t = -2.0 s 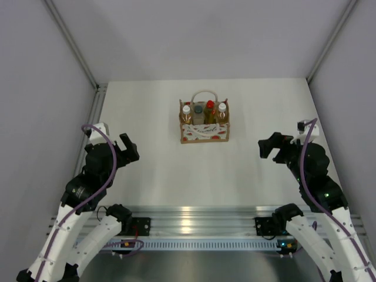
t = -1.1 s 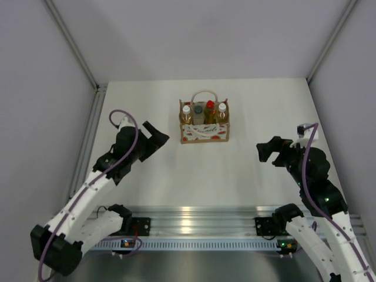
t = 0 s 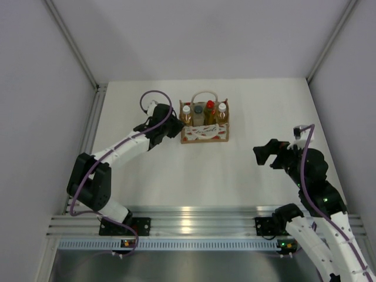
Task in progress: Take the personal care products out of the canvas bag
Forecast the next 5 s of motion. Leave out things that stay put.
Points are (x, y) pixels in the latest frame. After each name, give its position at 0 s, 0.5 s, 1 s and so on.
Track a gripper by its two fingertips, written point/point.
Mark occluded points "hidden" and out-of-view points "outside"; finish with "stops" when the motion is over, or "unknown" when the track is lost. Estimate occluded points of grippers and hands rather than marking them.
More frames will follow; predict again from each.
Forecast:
amber bottle with white cap: (187, 119) (187, 119) (187, 119) (187, 119) (187, 119) (187, 119) (187, 119) (188, 116) (189, 105) (220, 91) (260, 103)
right gripper: (260, 164)/(272, 167) (247, 146)/(259, 148) (196, 122)/(208, 123) (184, 113)/(196, 113) (181, 112)/(193, 112) (182, 112)/(191, 112) (183, 111)/(190, 111) (183, 104)/(191, 104) (184, 91)/(193, 91) (220, 75)/(229, 75) (262, 89)/(270, 89)

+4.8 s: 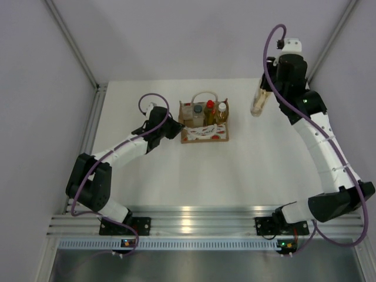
amber bottle with white cap: (262, 96) (255, 117) (251, 119) (250, 119) hidden (250, 119) stops
clear square bottle with dark cap: (199, 119) (199, 119) (199, 119) (199, 119) (199, 119) (199, 119) hidden hidden hidden hidden (199, 107)
right gripper: (264, 82)/(273, 82) (256, 104)/(264, 105) (250, 106)/(260, 107) (239, 105)/(251, 106) (212, 109)/(225, 111) (193, 119)/(207, 119) (192, 116)/(206, 116) (192, 114)/(204, 114) (194, 112)/(203, 112) (194, 106)/(203, 106) (196, 97)/(205, 97)

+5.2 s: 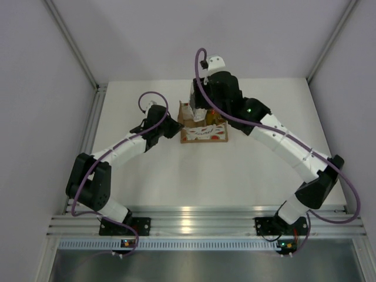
clear square bottle with dark cap: (199, 102) (190, 135) (197, 168) (194, 173) stops
right gripper: (197, 93)/(207, 93) (189, 127)/(198, 129) (193, 161)/(201, 163) (191, 165)/(200, 168) (192, 151)/(204, 155) (201, 122)/(214, 123) (202, 112)/(216, 112) (204, 109)/(215, 109) (205, 107)/(214, 107) stops

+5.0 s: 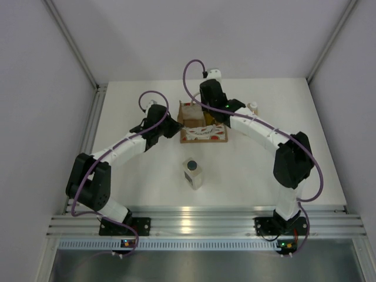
yellow bottle with red cap: (210, 116) (210, 115) (210, 116) (210, 118) (210, 118) (210, 118) (211, 117) (212, 111) (218, 106) (225, 121) (222, 146)
right gripper: (206, 105)/(214, 105) (207, 104)/(215, 104) (207, 106)/(215, 106) (206, 108)/(214, 108) (206, 109)/(214, 109) (206, 109)/(215, 109) (207, 107)/(215, 107) (211, 98)/(219, 98) (217, 91)/(225, 91) (227, 105)/(235, 107) (222, 132)/(230, 134)

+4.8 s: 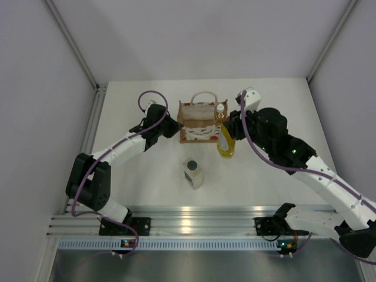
yellow bottle with red cap: (227, 140) (215, 154) (212, 161) stops
left gripper: (184, 126)/(183, 127) (183, 125)/(182, 127) (183, 125)/(182, 127) (183, 125)/(182, 127) (183, 125)/(182, 127) (183, 125)/(182, 127) (183, 125)/(182, 127) (183, 125)/(182, 127) (182, 124)/(181, 127) (178, 116)/(175, 123) (165, 90)/(159, 102)
right gripper: (227, 124)/(235, 126) (216, 141)/(223, 143) (212, 149)/(220, 151) (212, 152)/(224, 155) (218, 124)/(230, 126) (216, 116)/(228, 116) (215, 111)/(225, 111) (216, 109)/(224, 109) (215, 108)/(223, 108) (215, 106)/(223, 106) (216, 102)/(224, 102)

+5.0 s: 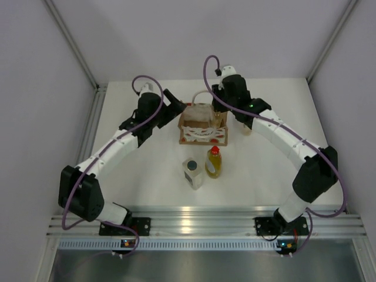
amber bottle with white cap: (217, 114) (218, 109) (222, 98) (242, 107) (252, 143) (247, 156) (244, 160) stops
left gripper: (165, 90)/(159, 102) (156, 92)/(148, 102) (144, 103)/(135, 111) (133, 118)/(124, 125) (134, 127)/(123, 132) (133, 129)/(121, 134) (127, 129)/(116, 135) (119, 128)/(109, 136) (112, 131)/(103, 140) (112, 136)/(104, 144) (113, 144)/(105, 152)
right gripper: (216, 102)/(224, 102) (217, 94)/(225, 94) (221, 82)/(230, 83) (244, 91)/(253, 93) (253, 128)/(261, 131) (248, 143)/(256, 146) (244, 151)/(254, 153) (248, 154)/(261, 156) (265, 156)/(278, 159) (280, 161)/(293, 165) (283, 164)/(295, 168)

